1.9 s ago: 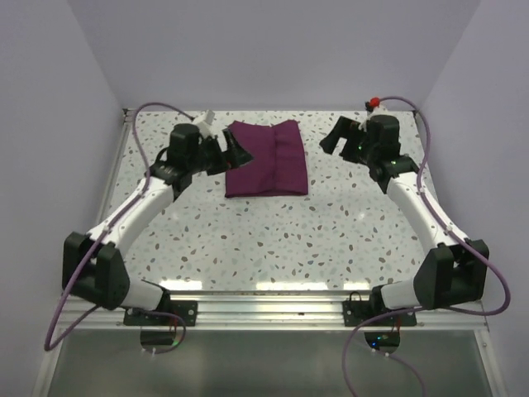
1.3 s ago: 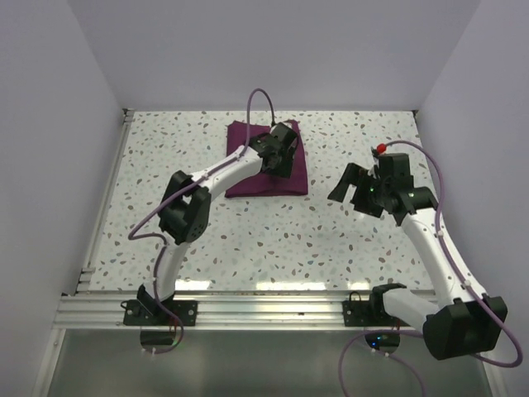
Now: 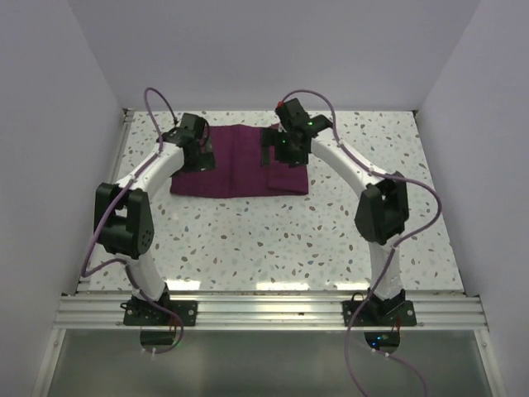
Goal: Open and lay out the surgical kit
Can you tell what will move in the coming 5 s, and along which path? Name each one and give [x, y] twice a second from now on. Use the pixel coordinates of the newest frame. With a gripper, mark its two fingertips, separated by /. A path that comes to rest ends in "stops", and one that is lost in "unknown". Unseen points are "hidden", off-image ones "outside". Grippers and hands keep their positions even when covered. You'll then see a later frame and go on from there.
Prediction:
purple cloth wrap: [241, 161] [241, 161] [244, 161] [256, 161] [264, 165] stops
robot's left gripper: [179, 174]/[206, 169] [178, 185]/[204, 180] [182, 190]/[206, 186] [187, 194]/[203, 191] [187, 195]/[203, 192] [188, 195]/[203, 193] [197, 199]/[212, 197] [193, 208]/[209, 206] [189, 215]/[205, 213] [189, 218]/[205, 216] [185, 218]/[202, 215]
robot's right gripper: [264, 165]/[290, 166] [269, 181]/[282, 180] [280, 178]/[280, 178] [340, 170]/[340, 170] [355, 186]/[380, 193] [338, 124]/[363, 136] [334, 128]/[354, 139] [345, 130]/[360, 140] [347, 135]/[352, 138] [348, 137]/[348, 137] [347, 141]/[347, 141]

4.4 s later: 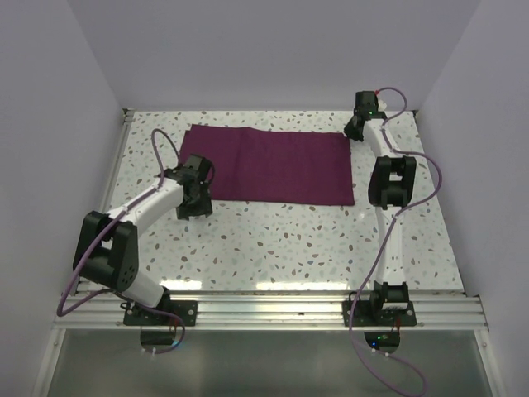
purple cloth wrap: [266, 165] [266, 165] [266, 164] [265, 166] [262, 193] [264, 217] stops
robot's left gripper: [189, 218]/[205, 216] [186, 218]/[202, 215] [181, 192]/[203, 188] [185, 179]/[208, 174] [195, 146]/[217, 139] [196, 155]/[218, 149] [220, 144]/[241, 142] [228, 165]/[245, 164] [222, 173]/[239, 173] [219, 173]/[235, 172] [213, 173]/[229, 172]
robot's right gripper: [348, 137]/[349, 138] [347, 140]/[347, 140] [347, 122]/[347, 122] [325, 166]/[325, 166] [354, 249]/[354, 249] [346, 245]/[377, 252] [330, 209]/[358, 217] [295, 138]/[313, 143] [296, 150]/[303, 152] [298, 157]/[303, 157] [299, 157]/[299, 157]

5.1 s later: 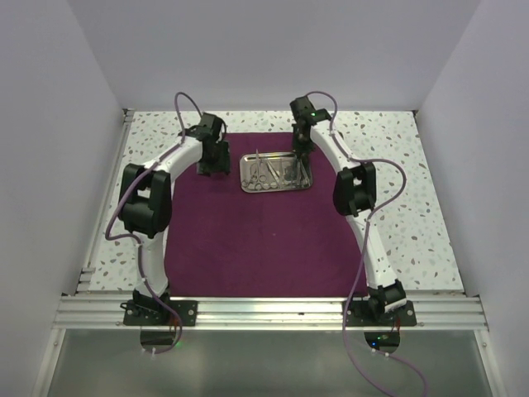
steel scalpel handle: [299, 171] [300, 161] [312, 184] [331, 242] [328, 252] stops
robot's right gripper: [299, 157]/[299, 157] [297, 152]/[297, 152] [313, 156]/[313, 156] [327, 222]/[327, 222] [316, 230]/[330, 231] [293, 147]/[305, 147] [293, 165]/[303, 165] [299, 169]/[308, 169] [295, 183]/[304, 182] [293, 189]/[300, 188] [299, 191]/[299, 191]

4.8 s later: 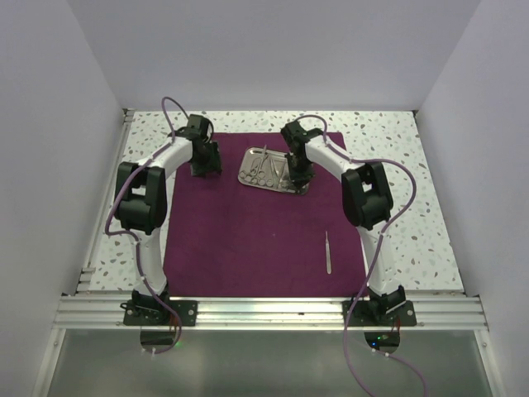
steel scalpel handle: [299, 175] [300, 174] [301, 169] hidden [331, 252] stops
robot's left gripper: [206, 176]/[220, 174] [208, 179]/[221, 176] [208, 178]/[222, 176] [209, 177]/[223, 174] [219, 165]/[234, 163] [213, 171]/[228, 168] [212, 176]/[227, 174] stops
robot's right gripper: [299, 191]/[299, 191] [300, 189]/[300, 189] [303, 179]/[303, 179] [329, 224]/[329, 224] [325, 262]/[337, 261] [279, 191]/[303, 189] [284, 187]/[292, 187] [289, 188]/[297, 188] [284, 186]/[292, 186] [283, 185]/[290, 185] [287, 188]/[292, 187]

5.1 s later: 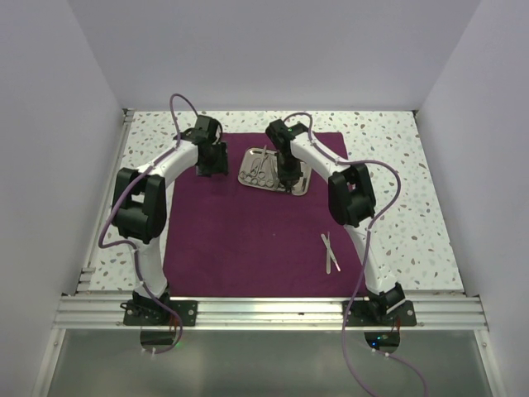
steel scalpel handle: [285, 175] [287, 175] hidden hidden hidden [328, 244] stops
robot's left gripper: [211, 176]/[226, 174] [209, 177]/[224, 175] [210, 178]/[225, 177] [226, 170]/[244, 169] [231, 174]/[257, 173] [240, 157]/[261, 155] [234, 168]/[255, 168] [227, 166]/[248, 166] [226, 167]/[246, 167] [226, 170]/[246, 170] [224, 177]/[244, 177]
robot's right gripper: [288, 188]/[291, 188] [290, 188]/[290, 188] [305, 177]/[305, 177] [333, 235]/[333, 235] [322, 258]/[337, 258] [285, 186]/[310, 185] [280, 173]/[282, 173] [281, 177]/[285, 176] [280, 180]/[286, 179] [274, 176]/[280, 176] [260, 186]/[275, 185]

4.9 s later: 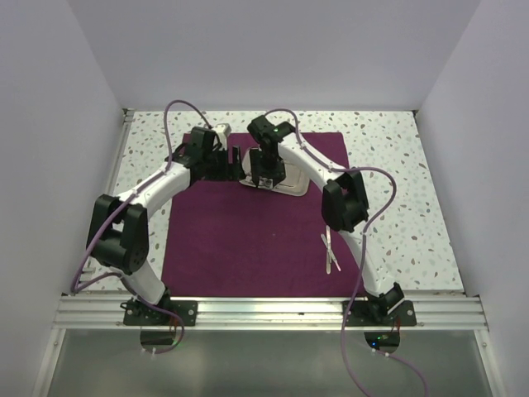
robot's left gripper: [225, 176]/[244, 176] [225, 179]/[244, 180] [224, 183]/[243, 183] [221, 181]/[240, 181] [221, 175]/[240, 175] [221, 166]/[241, 166] [231, 157]/[250, 156] [233, 160]/[252, 159] [225, 161]/[245, 161] [218, 164]/[237, 163] [223, 166]/[240, 165]
robot's right gripper: [258, 186]/[273, 185] [265, 185]/[279, 184] [272, 184]/[276, 184] [278, 185]/[278, 185] [285, 169]/[285, 169] [306, 217]/[306, 217] [305, 262]/[305, 262] [285, 254]/[309, 251] [271, 179]/[296, 177] [289, 169]/[305, 169] [287, 175]/[301, 174]

